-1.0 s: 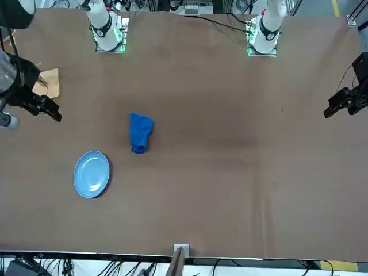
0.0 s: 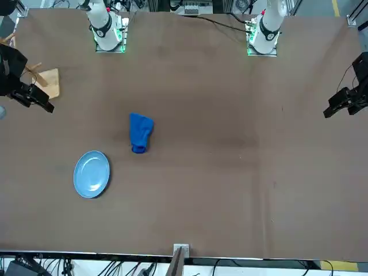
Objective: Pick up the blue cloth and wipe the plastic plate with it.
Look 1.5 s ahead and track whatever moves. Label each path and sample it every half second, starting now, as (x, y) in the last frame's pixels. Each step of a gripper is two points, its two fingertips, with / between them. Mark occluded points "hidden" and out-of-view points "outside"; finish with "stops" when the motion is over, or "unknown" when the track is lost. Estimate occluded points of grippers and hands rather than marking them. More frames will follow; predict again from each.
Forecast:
left gripper: (53, 108)/(51, 112) (53, 101)/(51, 106) (55, 98)/(53, 103) (57, 98)/(55, 103)

